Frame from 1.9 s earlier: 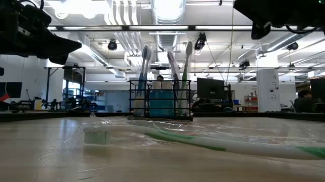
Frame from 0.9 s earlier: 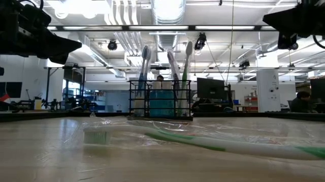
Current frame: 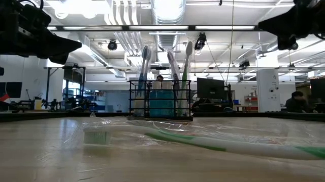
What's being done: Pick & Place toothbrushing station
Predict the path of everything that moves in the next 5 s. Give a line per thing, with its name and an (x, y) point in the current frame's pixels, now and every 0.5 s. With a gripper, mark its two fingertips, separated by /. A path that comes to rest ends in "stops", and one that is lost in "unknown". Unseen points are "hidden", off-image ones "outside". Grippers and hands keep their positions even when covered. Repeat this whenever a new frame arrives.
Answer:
wrapped orange and white toothbrush: (218, 134) (218, 134) (218, 134) (218, 134) (218, 134) (217, 134) (207, 110) (173, 14) hidden (191, 3) (170, 3)
wrapped green and white toothbrush: (206, 142) (206, 142) (206, 142) (206, 142) (206, 142) (206, 142) (200, 142) (174, 142) stops
robot's left gripper: (78, 47)/(78, 47) (78, 47)/(78, 47) (78, 47)/(78, 47) (78, 47)/(78, 47) (78, 47)/(78, 47) (78, 47)/(78, 47) (78, 47)/(78, 47) (78, 47)/(78, 47) (80, 46)/(80, 46) (82, 31)/(82, 31) (100, 20)/(99, 17)
robot's right gripper: (259, 26)/(259, 26) (229, 22)/(229, 22) (196, 21)/(196, 21) (182, 62)/(182, 66) (191, 114)/(190, 115) (195, 134)/(194, 132) (188, 133)/(188, 133) outside outside (193, 7)/(193, 7) outside

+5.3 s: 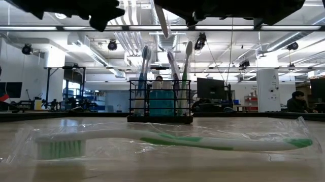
wrapped orange and white toothbrush: (159, 4) (159, 3) (157, 4) (156, 4) (135, 5) (95, 9) (73, 19) (76, 31) (90, 19) (124, 38) (140, 45)
robot's left gripper: (121, 6)/outside outside outside outside outside outside (78, 14)/(77, 13) (79, 31)/(78, 31) (94, 13)/(92, 12) (130, 17)/(129, 16) (143, 29)/(143, 29)
robot's right gripper: (156, 0)/(156, 1) outside (156, 2)/(156, 3) (156, 3)/(156, 3) (158, 0)/(158, 3) outside (237, 7)/(237, 7) (249, 10)/(249, 10) stops

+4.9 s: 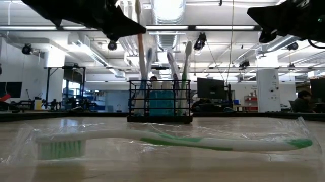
wrapped orange and white toothbrush: (141, 42) (138, 58) (138, 71) (140, 78) (139, 80) (138, 79) (135, 79) stops
robot's left gripper: (143, 27)/(143, 26) (144, 44)/(144, 44) (142, 58)/(142, 58) (145, 71)/(145, 71) (145, 73)/(145, 73) (143, 58)/(142, 53) (128, 37)/(125, 30) (93, 24)/(89, 21) (75, 39)/(75, 39) (74, 45)/(74, 45) (76, 46)/(75, 46)
robot's right gripper: (248, 10)/(248, 11) (248, 10)/(248, 10) (248, 10)/(248, 10) (248, 9)/(248, 9) (248, 9)/(248, 9) (248, 9)/(248, 9) (248, 9)/(248, 9) (248, 9)/(248, 9) (247, 11)/(247, 11) (247, 11)/(247, 11) (215, 12)/(215, 12)

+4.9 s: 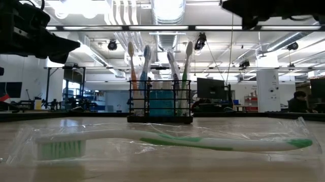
wrapped green and white toothbrush: (174, 142) (174, 142) (174, 142) (174, 142) (174, 142) (165, 141) (172, 137) (195, 28) hidden hidden (140, 2)
robot's left gripper: (76, 46)/(75, 46) (76, 46)/(75, 46) (78, 47)/(78, 47) (78, 45)/(78, 45) (78, 45)/(78, 44) (78, 45)/(78, 44) (78, 45)/(78, 44) (71, 31)/(71, 31) (66, 4)/(63, 2) outside outside
robot's right gripper: (224, 5)/(223, 5) outside (186, 2)/(181, 15) (188, 42)/(174, 64) (230, 103)/(212, 111) (255, 150)/(237, 145) (236, 147)/(235, 147) (189, 32)/(188, 33) outside outside (141, 6)/(142, 6)

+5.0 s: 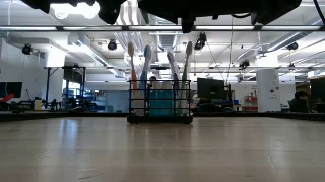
wrapped green and white toothbrush: (140, 2) (142, 3) (144, 4) (141, 5) (136, 4) (131, 3) (134, 4) (134, 4) (147, 6) (170, 10) (193, 13)
robot's left gripper: outside outside outside outside outside outside outside outside outside (125, 10)/(114, 0) (89, 7)/(88, 7)
robot's right gripper: (141, 6)/(142, 6) (143, 9)/(143, 9) (150, 17)/(150, 17) outside outside outside outside outside outside outside outside

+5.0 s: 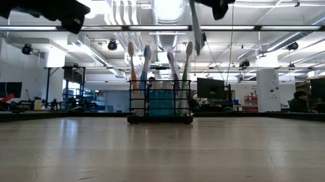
wrapped green and white toothbrush: (193, 13) (189, 21) (184, 30) (181, 38) (178, 62) (177, 74) (177, 77) stops
robot's left gripper: (89, 7)/(88, 7) (79, 12)/(78, 11) (79, 13)/(78, 12) (79, 14)/(78, 13) (79, 14)/(78, 13) (79, 15)/(78, 14) (79, 15)/(78, 14) (79, 15)/(78, 14) (79, 15)/(78, 14) (79, 15)/(78, 14) (78, 18)/(77, 17)
robot's right gripper: outside (180, 28)/(180, 28) (171, 31)/(171, 31) (171, 24)/(171, 24) (167, 42)/(167, 42) (165, 59)/(166, 59) (162, 58)/(167, 59) (164, 34)/(172, 38) (168, 40)/(173, 41) (170, 41)/(170, 41) (178, 26)/(181, 29)

